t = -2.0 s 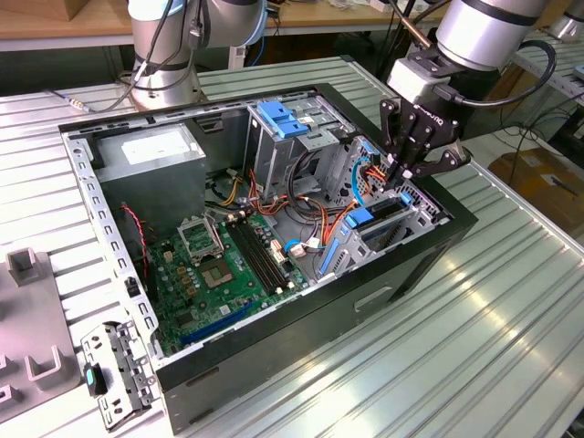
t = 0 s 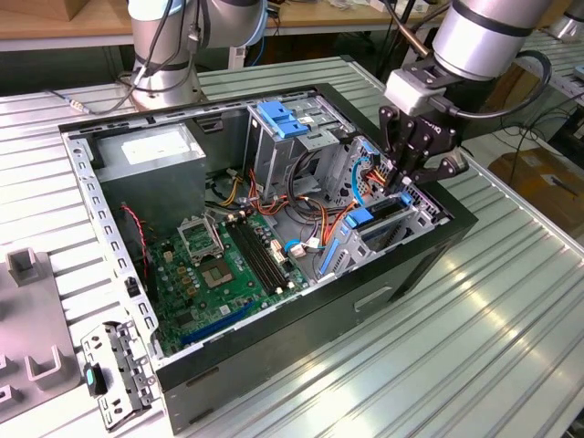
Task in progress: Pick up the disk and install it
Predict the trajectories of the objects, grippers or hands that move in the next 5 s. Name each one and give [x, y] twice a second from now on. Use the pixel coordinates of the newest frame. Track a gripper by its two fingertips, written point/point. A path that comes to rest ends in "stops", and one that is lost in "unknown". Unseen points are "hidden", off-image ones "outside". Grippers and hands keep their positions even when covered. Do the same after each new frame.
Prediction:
gripper: [393, 183]/[396, 186] [394, 189]/[397, 193] [392, 190]/[396, 194] [392, 191]/[395, 194] [392, 191]/[395, 194] [391, 192]/[394, 196] [390, 193]/[393, 196] [389, 195]/[392, 198] [389, 194]/[392, 199] [389, 189]/[396, 197] [391, 186]/[398, 193]

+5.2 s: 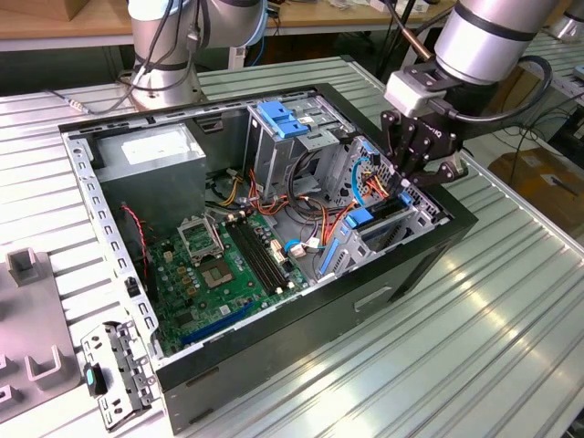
gripper: [393, 188]/[396, 191] [395, 188]/[396, 189] [396, 188]/[396, 188] [395, 187]/[396, 187] [392, 189]/[392, 189] [390, 190]/[390, 190] [391, 186]/[392, 186] [394, 178]/[394, 178] [388, 166]/[388, 166] [387, 158]/[387, 158] [386, 152]/[386, 152]

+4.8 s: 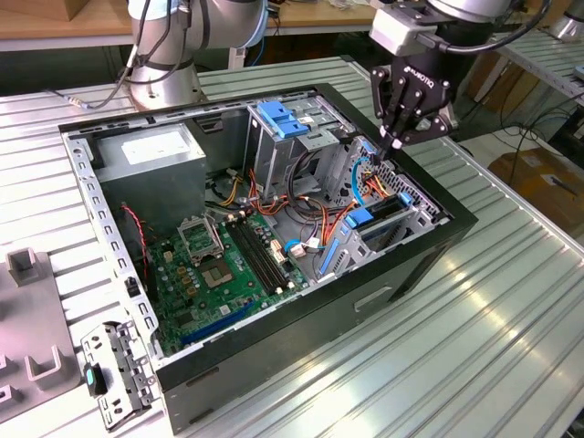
gripper: [386, 154]/[386, 154] [384, 150]/[385, 151] [377, 146]/[378, 146] [377, 150]/[377, 150] [375, 153]/[382, 158] [374, 156]/[384, 164] [373, 159]/[384, 167] [375, 155]/[385, 164] [377, 151]/[387, 160] [375, 151]/[386, 159] [372, 155]/[382, 163]

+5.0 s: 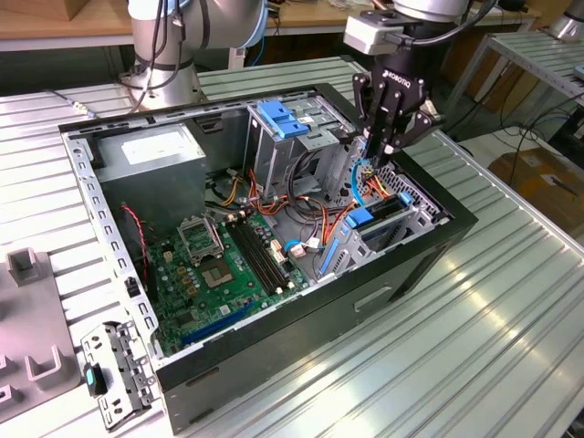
gripper: [372, 155]/[382, 163] [369, 159]/[378, 166] [371, 163]/[374, 166] [372, 166]/[376, 169] [372, 170]/[376, 172] [373, 173]/[376, 175] [373, 173]/[376, 176] [373, 174]/[376, 177] [371, 176]/[374, 179] [373, 182]/[376, 185] [373, 182]/[376, 185]

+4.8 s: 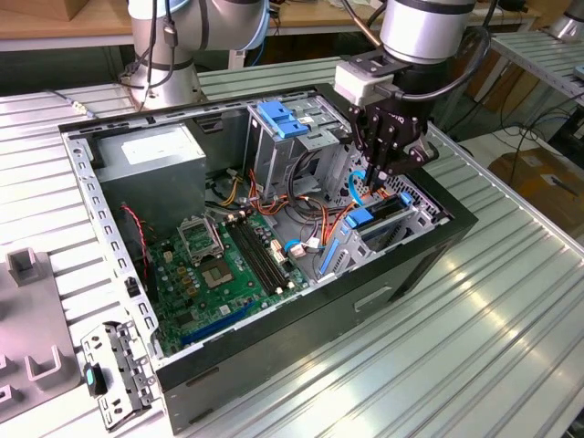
gripper: [373, 182]/[376, 185] [373, 182]/[376, 185] [373, 182]/[376, 185] [374, 185]/[378, 188] [378, 189]/[382, 193] [382, 193]/[385, 196] stops

